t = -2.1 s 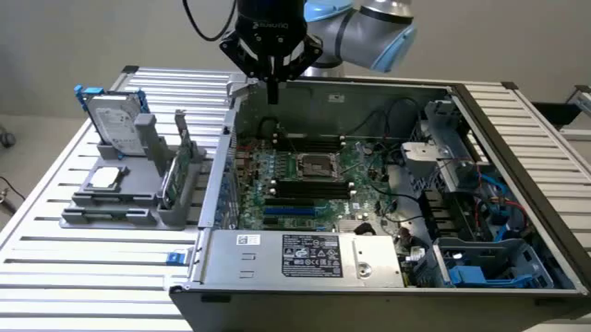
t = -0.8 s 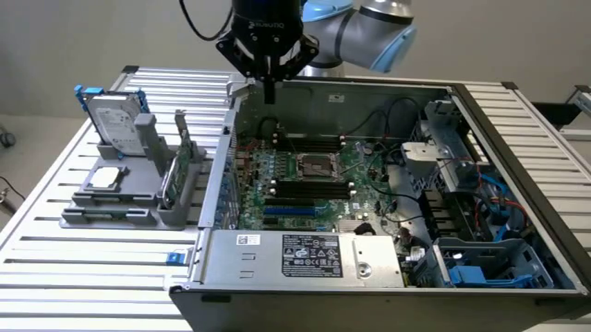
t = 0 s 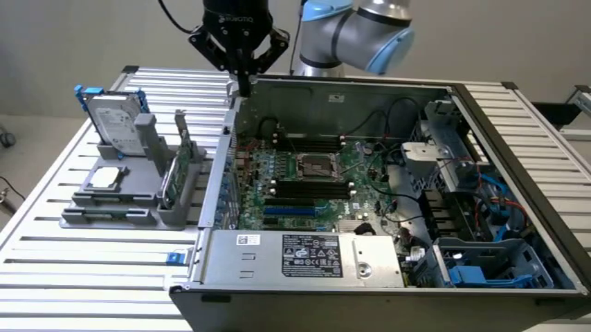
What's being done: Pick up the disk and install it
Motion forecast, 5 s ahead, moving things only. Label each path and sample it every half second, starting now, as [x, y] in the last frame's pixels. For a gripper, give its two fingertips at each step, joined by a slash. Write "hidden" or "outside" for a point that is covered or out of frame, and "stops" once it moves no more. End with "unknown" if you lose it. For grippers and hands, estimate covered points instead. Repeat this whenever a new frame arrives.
gripper: [251, 98]/[250, 98] [236, 93]/[236, 93] [223, 88]/[222, 88] [209, 84]/[209, 84] [196, 80]/[196, 80] [184, 78]/[183, 78] [172, 77]/[171, 77] [160, 76]/[160, 76] [148, 75]/[148, 75] [136, 77]/[135, 77] [123, 79]/[122, 79]

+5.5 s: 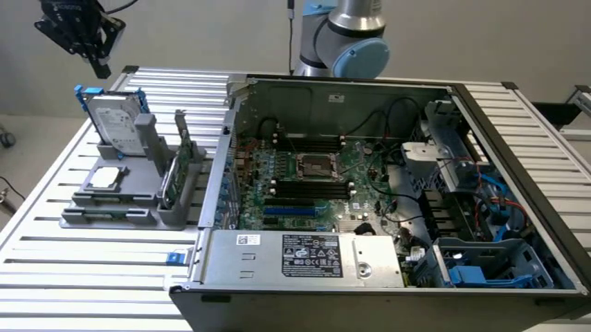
gripper: [110, 80]/[109, 80] [97, 80]/[96, 80] stops

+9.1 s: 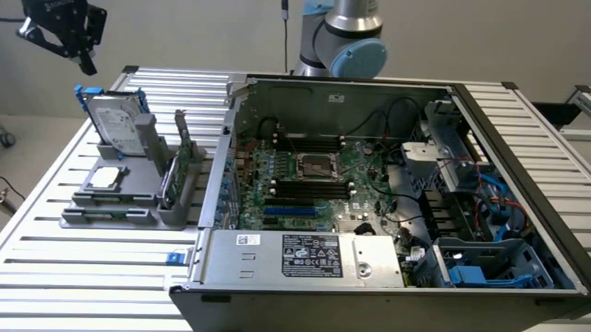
gripper: [93, 77]/[93, 77] [93, 77]/[93, 77] [93, 77]/[93, 77] [93, 78]/[93, 78] [93, 78]/[93, 78] [93, 78]/[93, 79] [92, 79]/[92, 79] [93, 79]/[91, 81] [98, 78]/[89, 88] [101, 80]/[89, 94] [102, 84]/[91, 98]

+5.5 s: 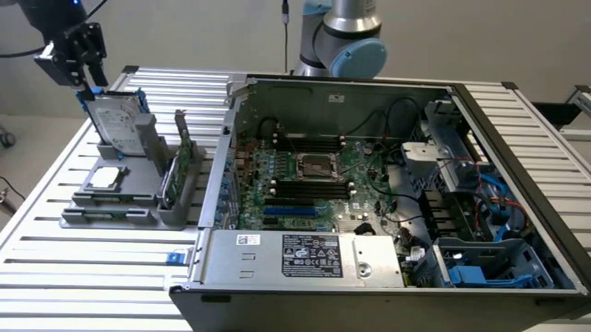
gripper: [104, 89]/[93, 103] [105, 93]/[94, 108] [106, 97]/[96, 112] [107, 100]/[97, 114] [108, 102]/[98, 117] [109, 105]/[99, 119] stops

